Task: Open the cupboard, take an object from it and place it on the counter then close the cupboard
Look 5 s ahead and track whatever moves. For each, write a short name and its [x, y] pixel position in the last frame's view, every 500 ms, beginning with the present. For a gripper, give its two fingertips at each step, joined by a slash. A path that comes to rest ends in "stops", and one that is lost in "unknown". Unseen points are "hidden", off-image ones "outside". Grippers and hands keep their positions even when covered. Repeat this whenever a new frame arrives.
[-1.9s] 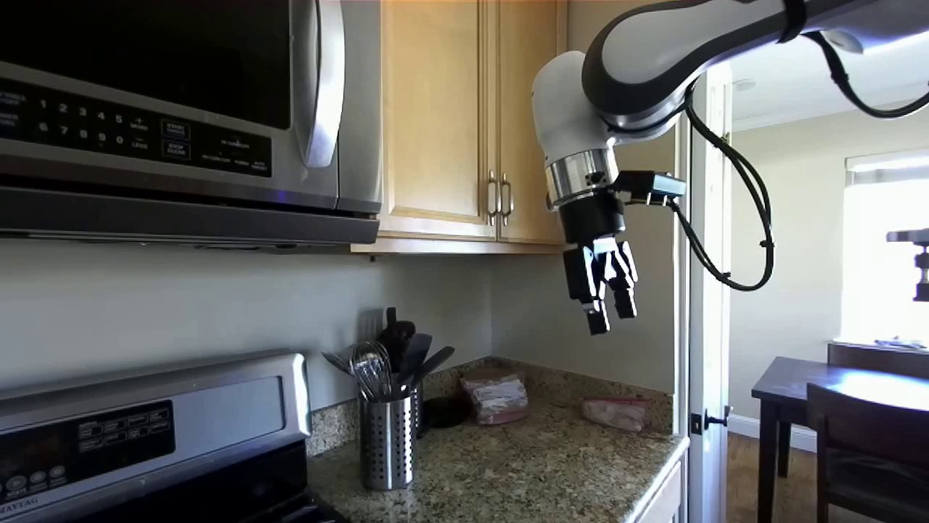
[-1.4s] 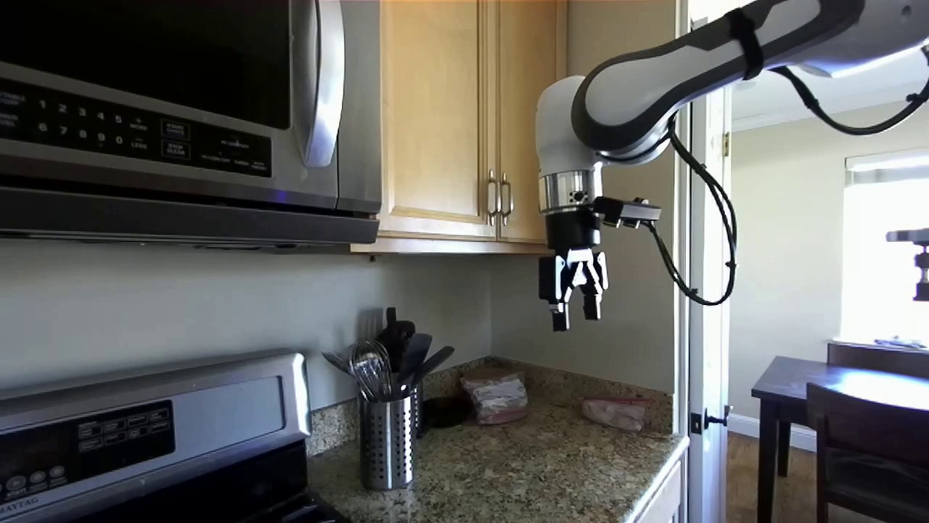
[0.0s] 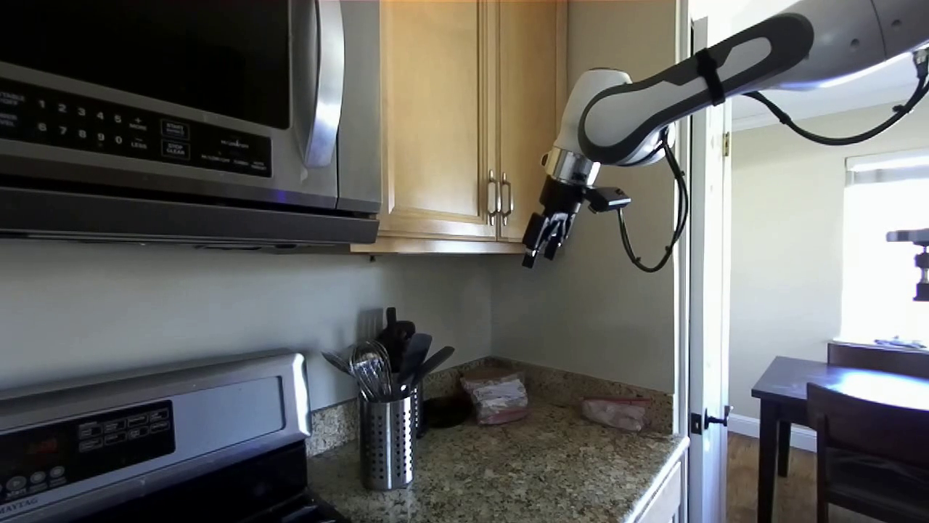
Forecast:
wooden cupboard door: [530, 119] [530, 119] [530, 119] [530, 119] [530, 119] [530, 119] [531, 119] [535, 119] [546, 119] [562, 118] [590, 116]
gripper: [548, 257]/[529, 265] [544, 216]/[525, 222] [546, 205]/[523, 210] [536, 211]/[512, 212] [528, 209]/[509, 209] [512, 211]/[506, 211] [512, 211]/[508, 211] [526, 209]/[521, 209] [549, 208]/[544, 208] [573, 207]/[568, 207] [625, 205]/[619, 205]

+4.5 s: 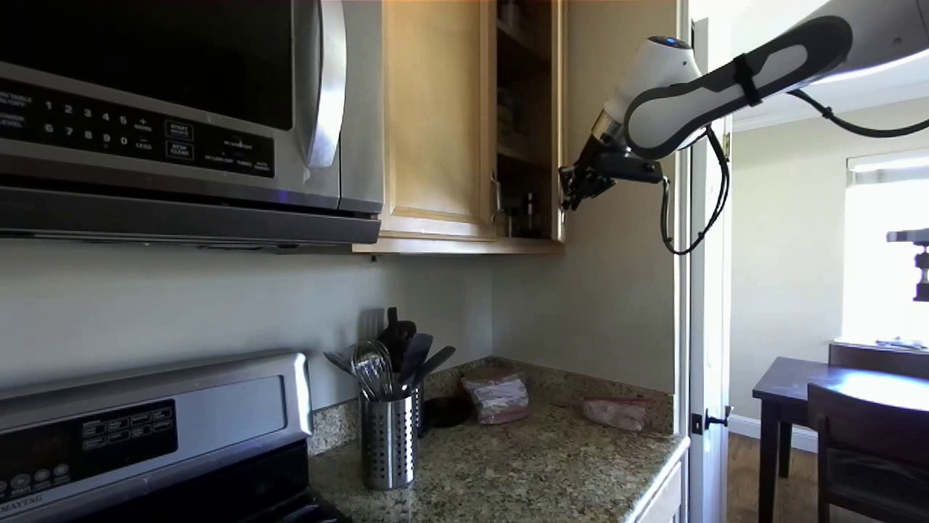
wooden cupboard door: [560, 118] [588, 116] [598, 116] [600, 116] [610, 116] stops
gripper: [571, 207]/[565, 207] [620, 206]/[614, 205] [649, 204]/[635, 204] [672, 222]/[639, 228] [697, 244]/[661, 257] [670, 246]/[652, 253] [603, 252]/[595, 254] [572, 241]/[552, 242] [554, 225]/[531, 222] [548, 216]/[526, 213] [526, 188]/[508, 185]

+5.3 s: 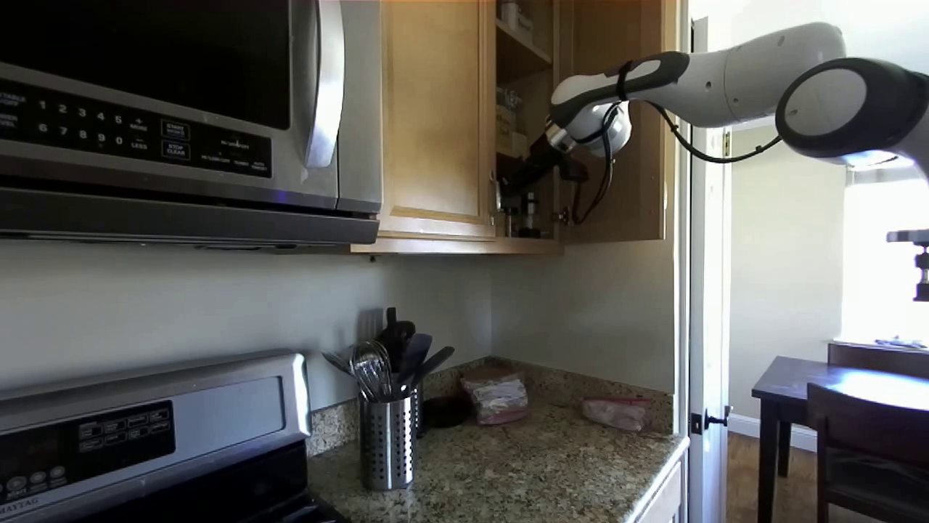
gripper: [516, 191]/[500, 191] [514, 178]/[500, 182] [510, 180]/[499, 188] [507, 187]/[500, 199] [497, 193]/[494, 203] [490, 201]/[490, 206] [494, 198]/[494, 200] [493, 195]/[493, 196] [493, 186]/[492, 187] [506, 175]/[505, 176] [505, 174]/[504, 175]

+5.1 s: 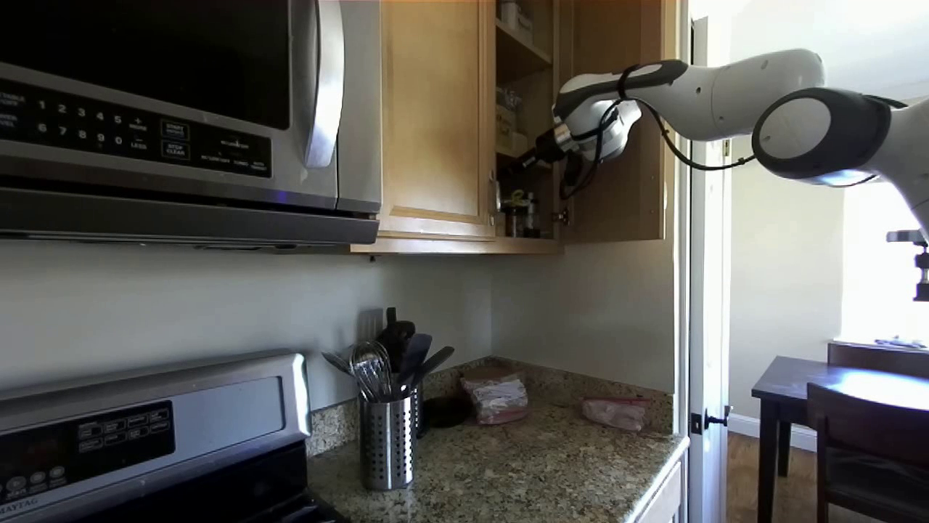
gripper: [504, 175]/[503, 176] [496, 185]/[495, 187] [509, 161]/[501, 167] [532, 154]/[523, 164] [529, 161]/[522, 174] [525, 169]/[523, 185] [521, 178]/[522, 196] stops

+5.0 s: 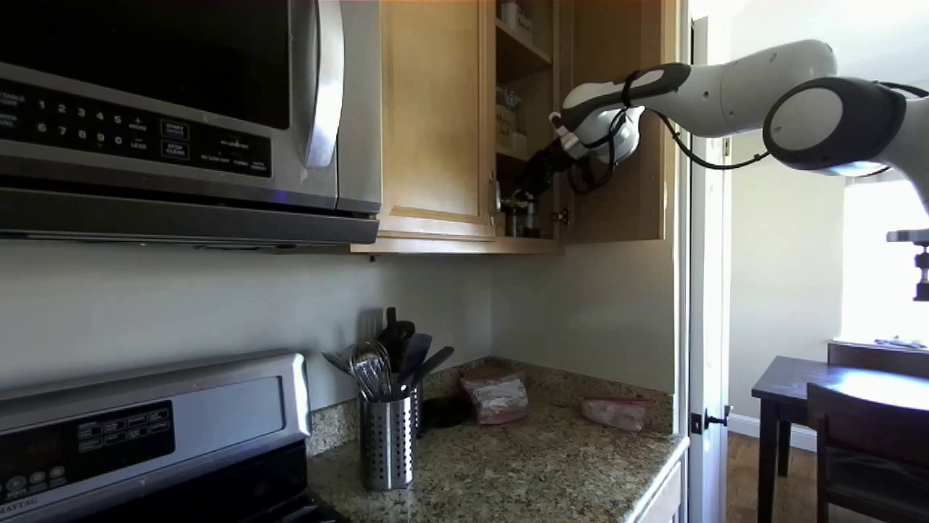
small packet with yellow clip: [515, 202] [515, 203] [515, 203] [520, 200] [526, 196] [531, 194] [532, 227] [533, 260] [533, 295] [525, 336] [529, 380]
gripper: [518, 184]/[519, 199] [516, 196]/[516, 201] [516, 195]/[516, 196] [521, 186]/[520, 187] [530, 169]/[530, 171] [537, 183]/[536, 184] [543, 210]/[543, 211] [537, 255]/[537, 255] [534, 280]/[533, 280] [525, 320]/[524, 321] [524, 363]/[523, 364]

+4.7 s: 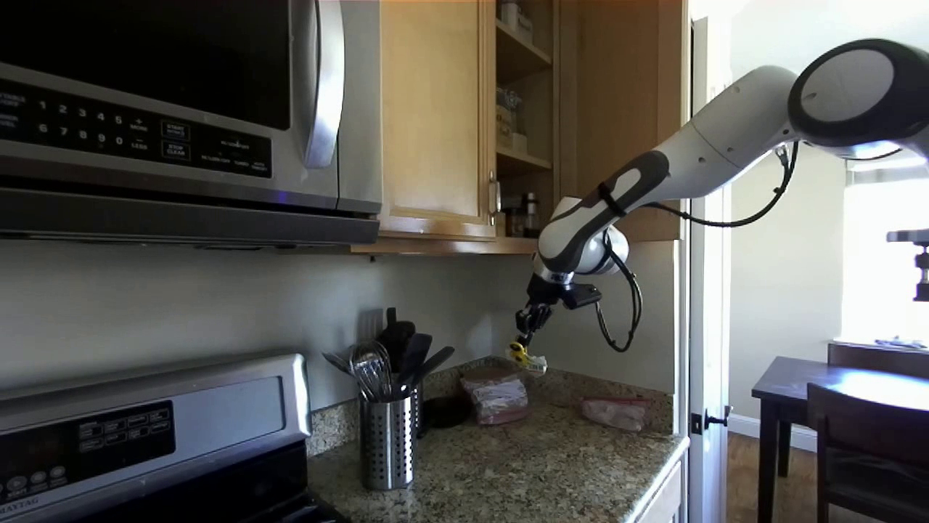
small packet with yellow clip: [525, 359] [531, 398] [539, 430] [539, 459] [536, 468] stops
gripper: [525, 343]/[523, 343] [527, 382]/[525, 383] [533, 418]/[532, 419] [540, 430]/[535, 434] [541, 382]/[527, 393] [564, 312]/[542, 322] [582, 250]/[560, 251] [605, 206]/[582, 205] [612, 193]/[589, 191] [627, 176]/[605, 172] [672, 156]/[651, 150]

